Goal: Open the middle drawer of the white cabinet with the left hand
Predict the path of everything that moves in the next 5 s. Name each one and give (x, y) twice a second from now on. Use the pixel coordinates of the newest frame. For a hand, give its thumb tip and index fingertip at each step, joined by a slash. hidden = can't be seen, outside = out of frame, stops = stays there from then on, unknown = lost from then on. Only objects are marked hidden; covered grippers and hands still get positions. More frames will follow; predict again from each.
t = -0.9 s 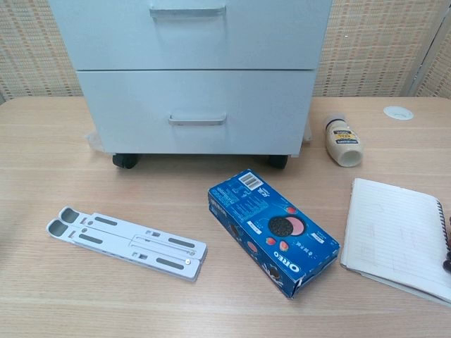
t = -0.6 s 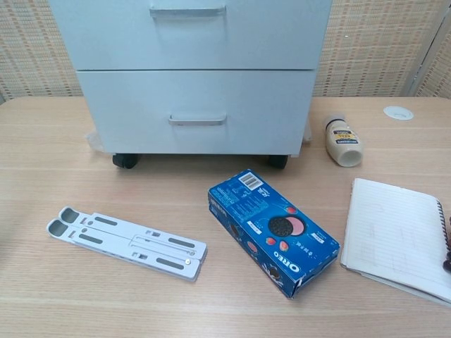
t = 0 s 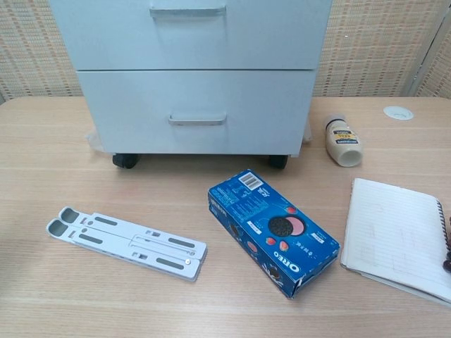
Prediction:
white cabinet drawer with handle: (191, 28) (191, 28) (191, 28) (191, 28) (191, 28) (191, 30) (191, 34) (190, 39) (188, 43) (187, 46) (186, 51)
left robot hand: outside (27, 62)/(67, 48) (84, 8)/(116, 0) (127, 12)/(160, 4) (140, 11)/(171, 9) (138, 14)/(167, 13) (131, 16)/(164, 17) (124, 21)/(160, 22) (116, 26)/(156, 27) (103, 27)/(149, 31) (95, 32)/(147, 37)

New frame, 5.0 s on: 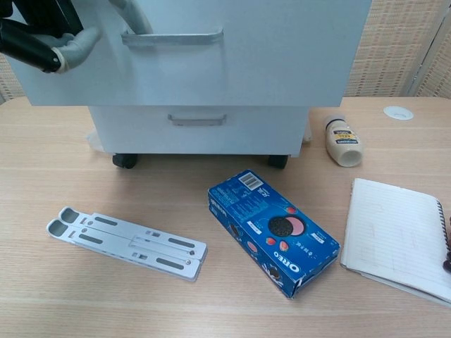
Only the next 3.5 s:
left robot hand: (95, 32)/(147, 37) (87, 40)/(142, 43) (73, 43)/(133, 46) (64, 12)/(123, 16) (28, 4)/(84, 6) (6, 0)/(60, 0) outside outside

